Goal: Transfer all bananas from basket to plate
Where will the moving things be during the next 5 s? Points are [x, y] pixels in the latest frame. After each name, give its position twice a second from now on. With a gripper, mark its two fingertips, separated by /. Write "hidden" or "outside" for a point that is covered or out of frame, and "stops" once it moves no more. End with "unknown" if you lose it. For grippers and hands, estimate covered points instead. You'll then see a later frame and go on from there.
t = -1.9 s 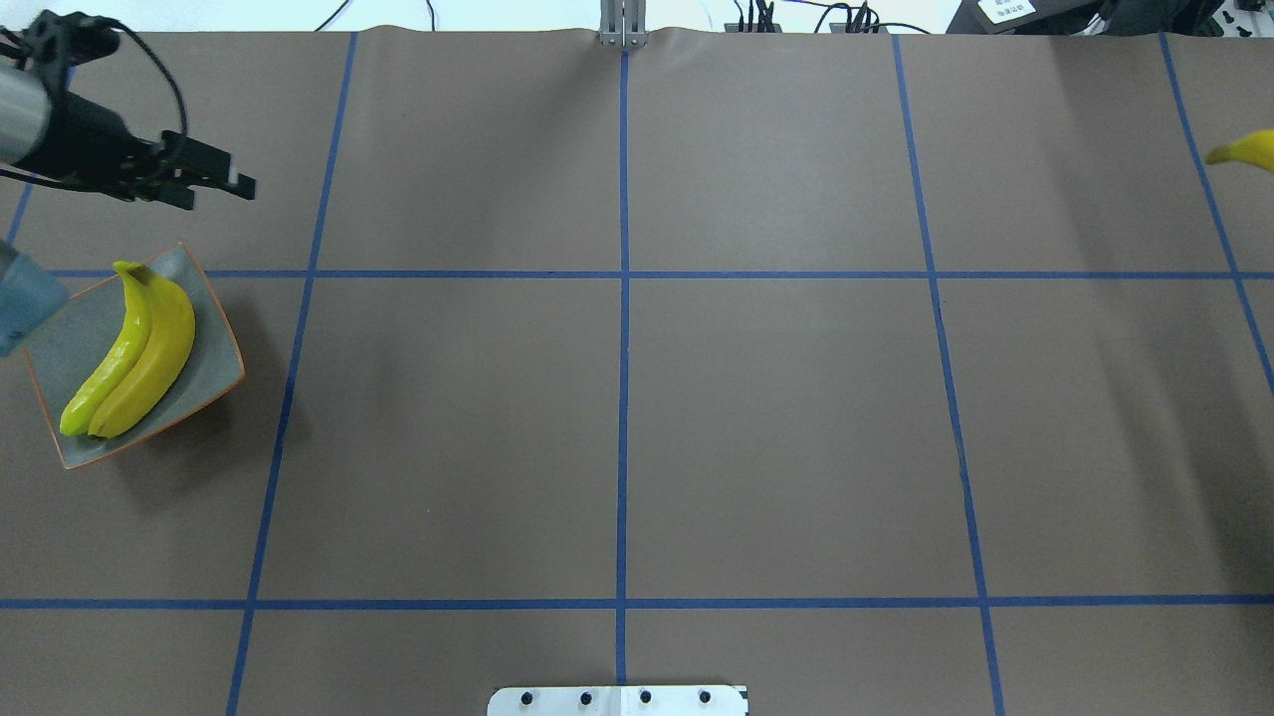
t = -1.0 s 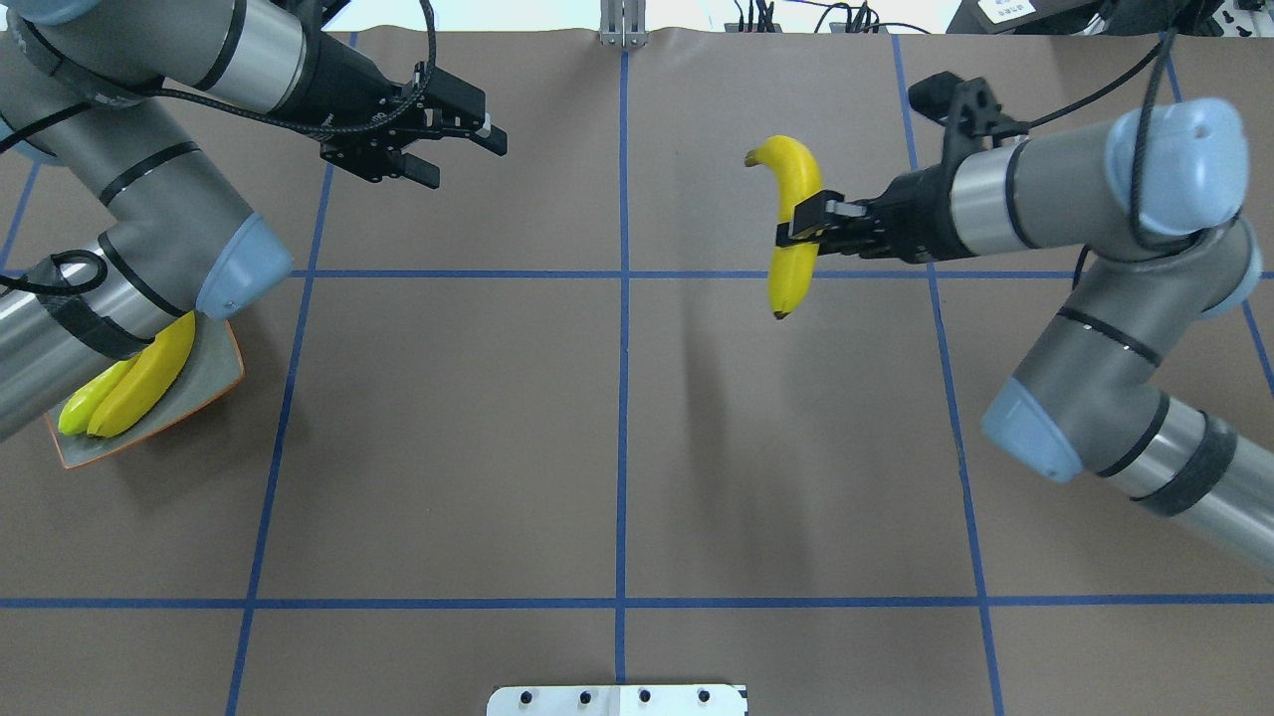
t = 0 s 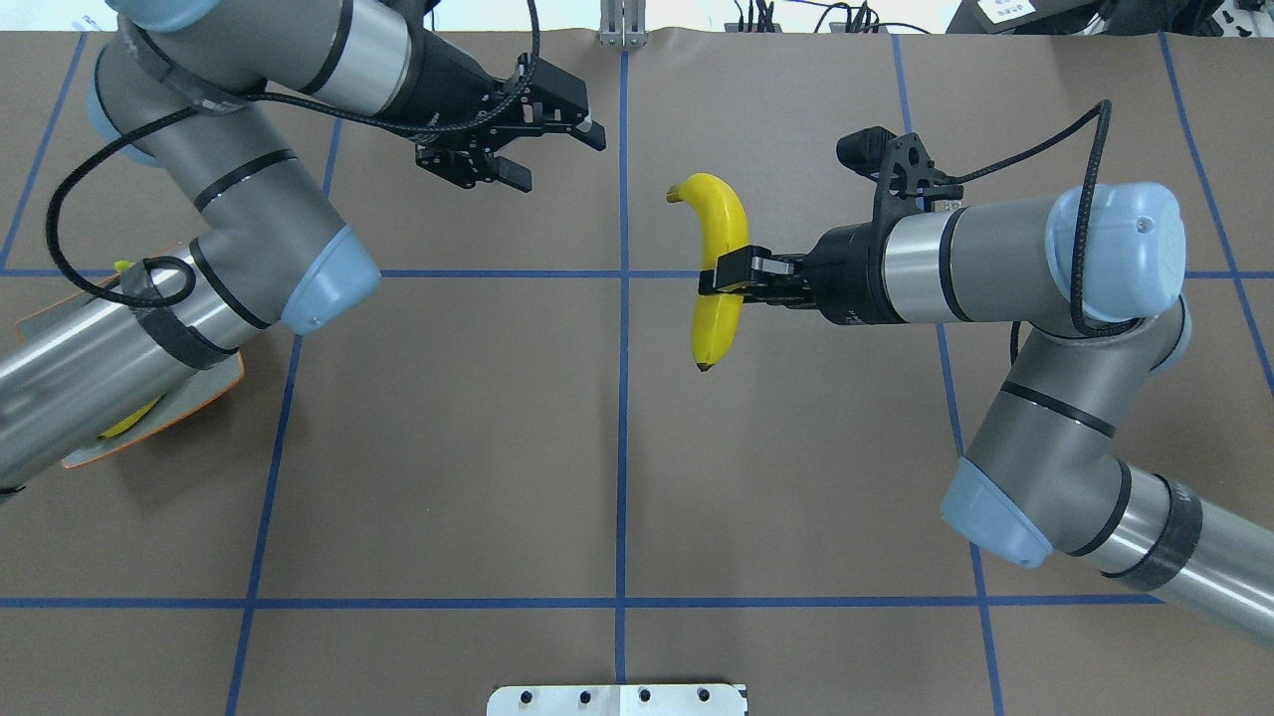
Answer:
yellow banana: [717, 266] [695, 265] [681, 266] [676, 266] [605, 264] [508, 261] [412, 259] [249, 262] [171, 302] [154, 339] [151, 355]
robot's left gripper: [561, 188]/[630, 146] [607, 204]/[678, 157] [642, 220]/[712, 175] [669, 222]/[717, 192] [678, 225]/[712, 202] [626, 226]/[657, 204] [416, 224]/[444, 211] [256, 217]/[286, 214] [196, 266]/[234, 269] [180, 298]/[218, 306] [164, 321]/[202, 329]
robot's right gripper: [694, 283]/[723, 291] [678, 284]/[707, 292] [660, 283]/[690, 292] [655, 282]/[684, 290] [656, 275]/[696, 287] [728, 270]/[791, 292] [821, 263]/[881, 287] [840, 256]/[900, 281] stops

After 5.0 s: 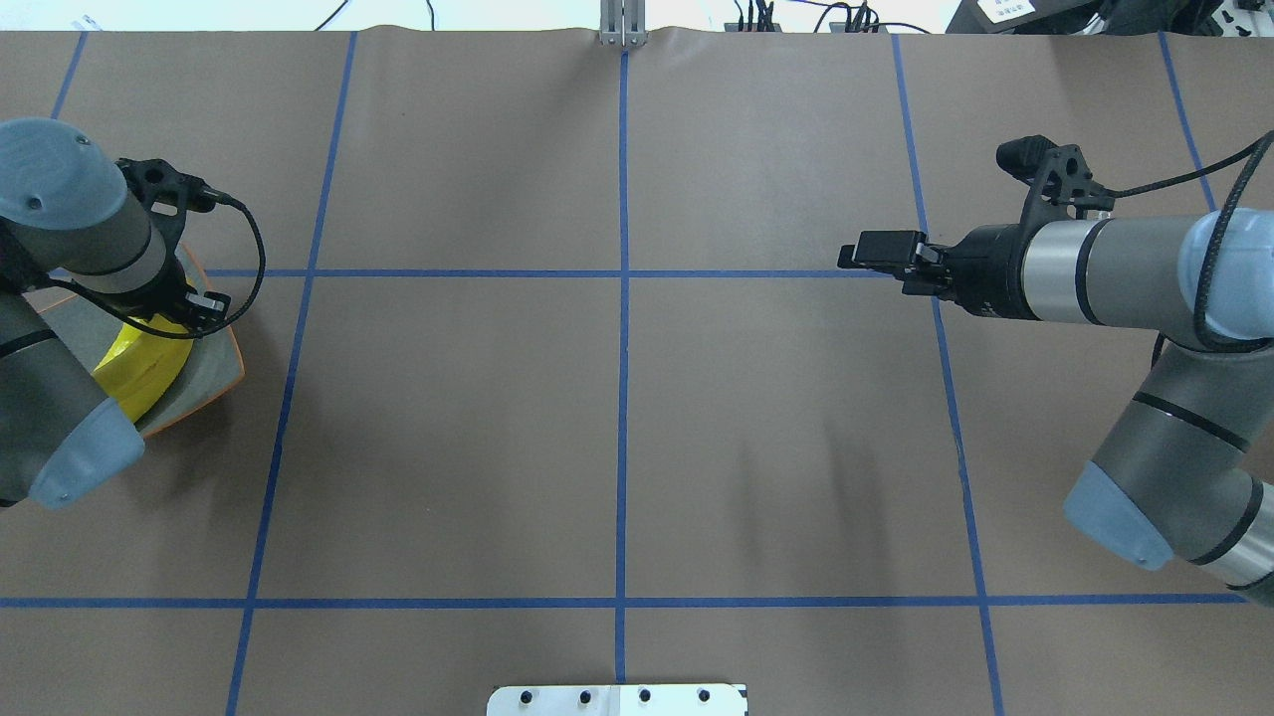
robot's left gripper: [165, 322]/[202, 330] [164, 330]/[209, 340] [158, 306]/[239, 330] [222, 281]/[305, 297] [245, 282]/[328, 293] stops
robot's right gripper: [841, 258]/[900, 283] [841, 256]/[899, 281] [849, 258]/[907, 282] [963, 274]/[1023, 294] [1177, 292]/[1248, 300] outside outside outside outside outside outside

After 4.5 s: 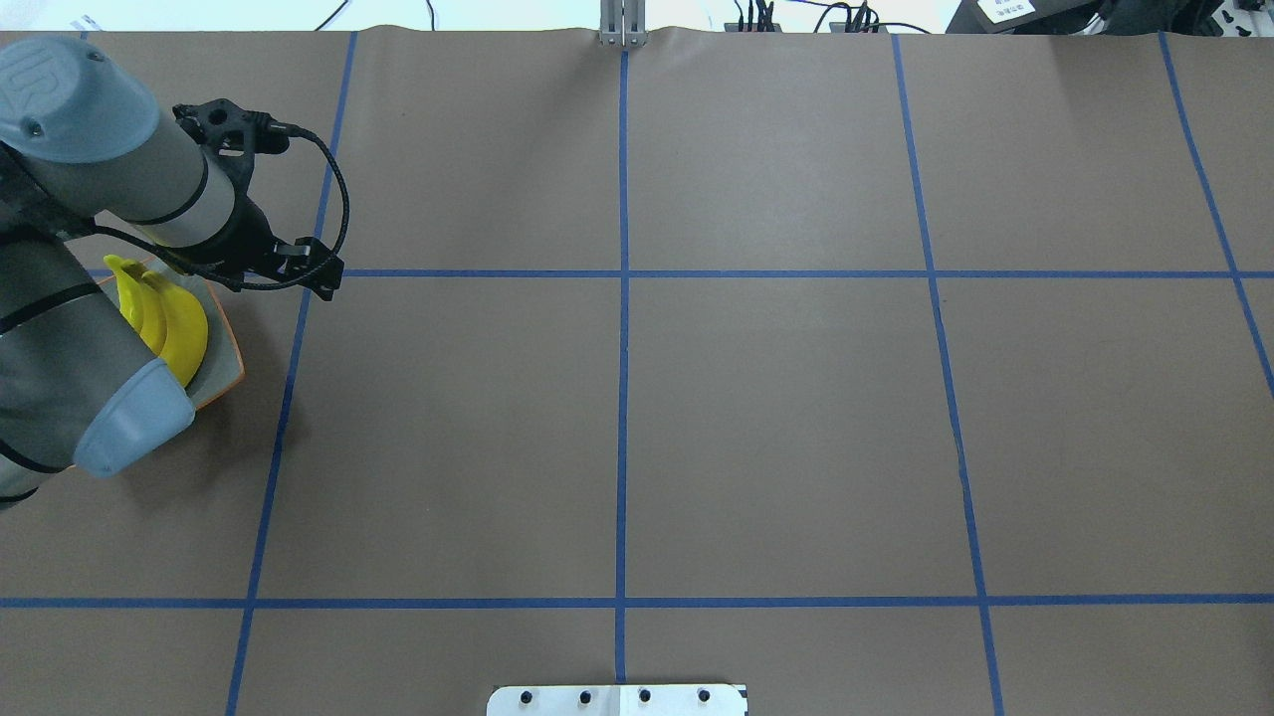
yellow banana: hidden hidden hidden [1270, 123] [1114, 161] [891, 174] [719, 215] [637, 242] [603, 248] [579, 243] [570, 252]
robot's left gripper: [247, 284]/[329, 293] [248, 284]/[331, 292] [255, 279]/[337, 288] [291, 260]/[369, 266] [345, 240]/[413, 238] [397, 211]/[464, 208] [437, 202]/[503, 202] [472, 222]/[534, 224] [494, 263]/[552, 269] [518, 283]/[575, 292] [535, 289]/[591, 299]
robot's right gripper: outside outside outside outside [1109, 157]/[1133, 168] [867, 168]/[896, 180] [705, 216]/[735, 229] [617, 248]/[649, 261] [591, 248]/[623, 260] [567, 240]/[600, 254] [555, 248]/[588, 264]

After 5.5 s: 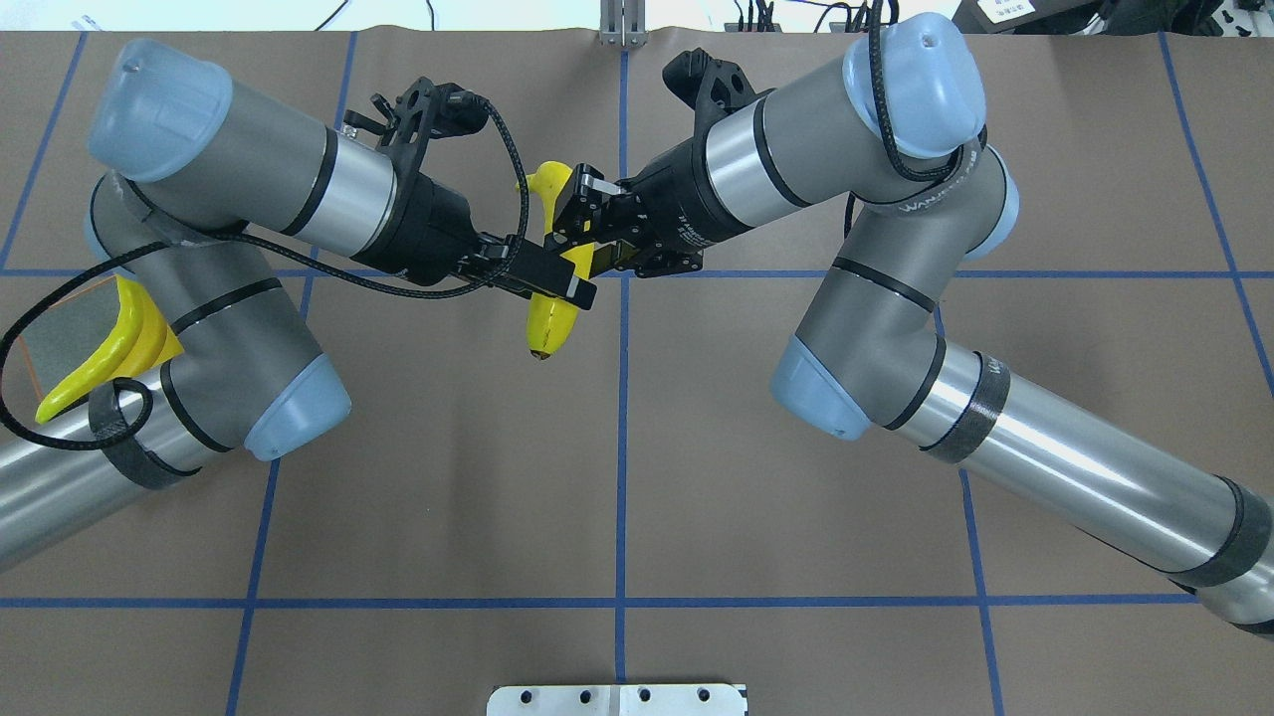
yellow banana: [561, 257] [560, 257] [553, 256] [482, 229] [357, 189] [260, 200] [139, 221] [59, 257] [45, 280] [47, 310] [48, 317]
robot's left gripper: [538, 289]/[591, 298] [555, 293]/[589, 299] [561, 297]/[584, 300] [492, 270]/[514, 270] [364, 230]/[387, 232] [233, 246]/[261, 258] [94, 270]/[124, 287] [18, 293]/[49, 313] [22, 323]/[50, 343] [15, 348]/[41, 369] [10, 353]/[35, 374]
robot's right gripper: [548, 251]/[581, 269] [546, 252]/[579, 269] [547, 241]/[597, 267] [649, 222]/[713, 262] [752, 229]/[808, 264] [786, 245]/[839, 277] [793, 249]/[846, 281] stops

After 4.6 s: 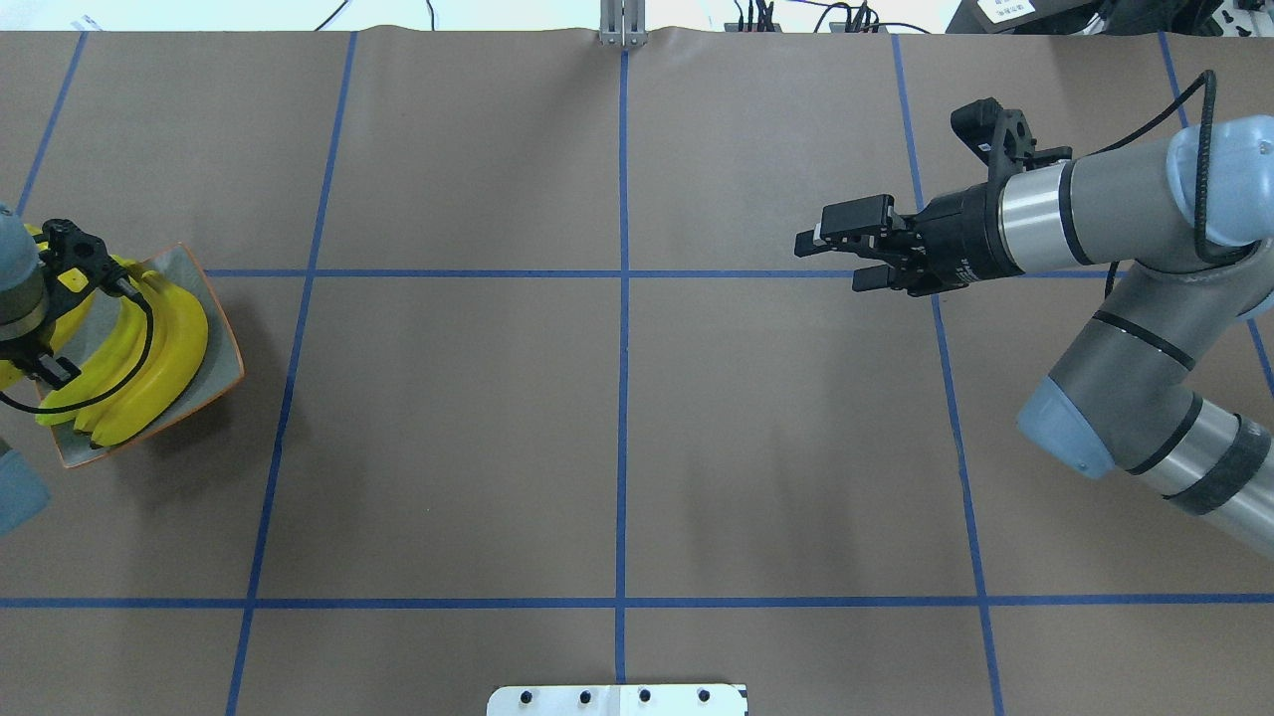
yellow banana: [48, 318] [48, 316] [65, 332] [74, 340] stops
robot's left gripper: [13, 350]/[39, 371] [8, 352]/[34, 374] outside/[62, 374] [35, 284]/[103, 339] outside/[57, 270] outside outside outside outside outside outside
robot's right gripper: [797, 248]/[850, 280] [796, 248]/[849, 280] [795, 247]/[848, 280] [828, 230]/[880, 265] [993, 202]/[1042, 234] [1144, 168]/[1203, 187] [1272, 184]/outside outside outside outside outside

